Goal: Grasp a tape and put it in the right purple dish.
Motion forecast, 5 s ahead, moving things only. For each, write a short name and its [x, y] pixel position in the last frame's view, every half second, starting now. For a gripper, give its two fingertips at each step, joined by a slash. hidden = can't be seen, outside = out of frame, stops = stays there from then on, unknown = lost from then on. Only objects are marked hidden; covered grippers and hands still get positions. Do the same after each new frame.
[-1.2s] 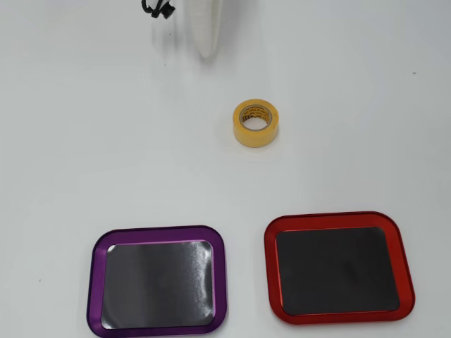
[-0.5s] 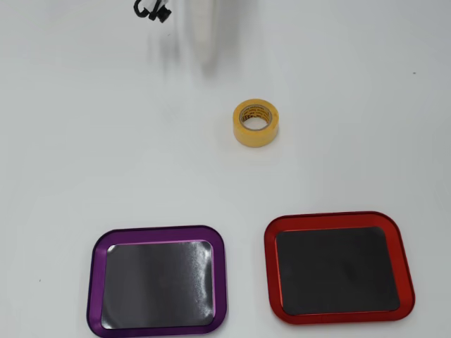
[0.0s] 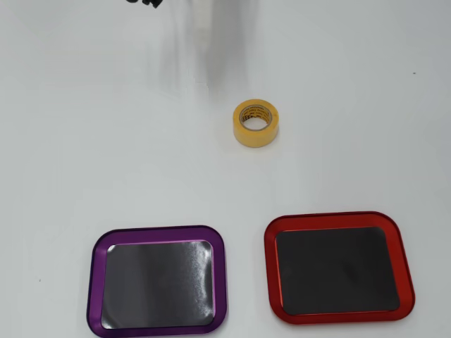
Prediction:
yellow tape roll: [256, 123] [260, 121] [265, 118] [270, 115] [266, 96] [235, 126] [205, 156] [181, 191] [183, 248] [185, 282] [185, 282]
gripper: [203, 47]/[203, 50] [240, 68]/[248, 82] [241, 84]/[251, 103] [261, 85]/[273, 101] [261, 83]/[261, 84] [257, 14]/[257, 14] [182, 99]/[182, 99] [179, 189]/[179, 189] [179, 203]/[179, 205] [186, 136]/[187, 149] outside/[177, 3]

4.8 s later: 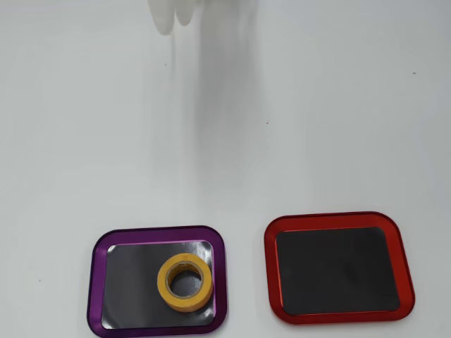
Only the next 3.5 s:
gripper: [177, 21]/[168, 24] [198, 15]/[191, 19] [204, 45]/[197, 48] [209, 52]/[208, 53] stops

